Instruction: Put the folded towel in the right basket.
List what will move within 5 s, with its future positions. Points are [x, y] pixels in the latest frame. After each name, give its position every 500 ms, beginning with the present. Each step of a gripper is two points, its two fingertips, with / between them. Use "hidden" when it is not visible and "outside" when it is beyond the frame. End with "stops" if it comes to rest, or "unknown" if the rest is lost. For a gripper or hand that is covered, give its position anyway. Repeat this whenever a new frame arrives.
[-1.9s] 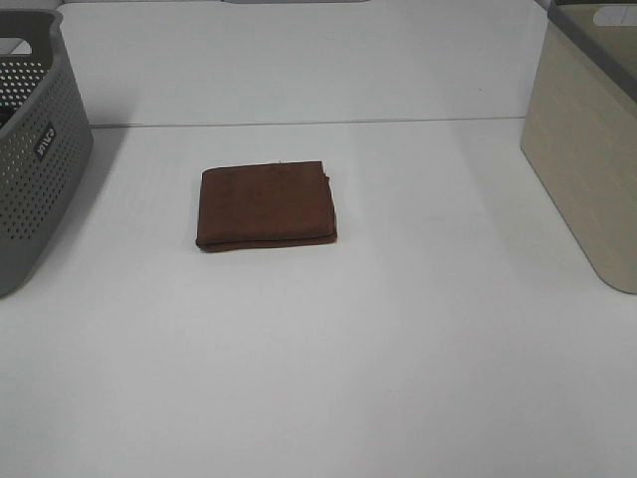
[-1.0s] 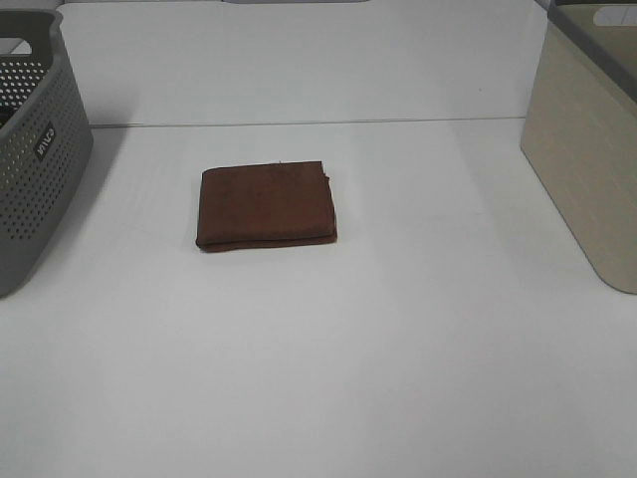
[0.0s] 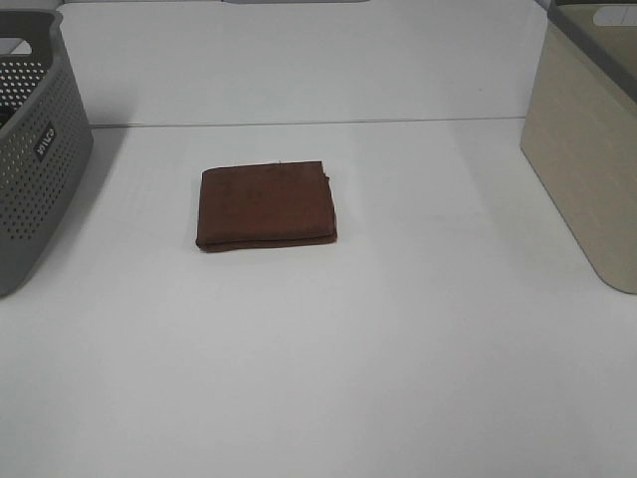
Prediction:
black robot gripper: outside outside outside outside outside outside outside outside [384, 99]/[434, 117] [358, 135]/[402, 159] [332, 172]/[371, 195]

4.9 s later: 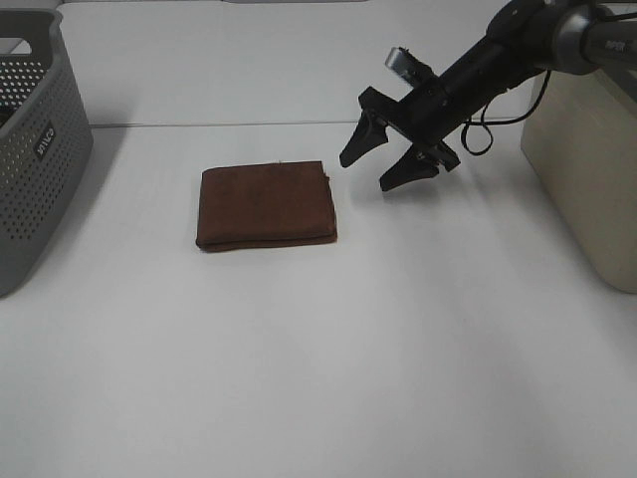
folded brown towel: [267, 205] [267, 205] [265, 204] [336, 108] [437, 25] hidden hidden hidden hidden hidden hidden
black robot gripper: [343, 165]/[383, 189] [302, 190]/[339, 209] [298, 199]/[313, 204] [333, 90]/[340, 91] outside outside outside outside outside outside outside

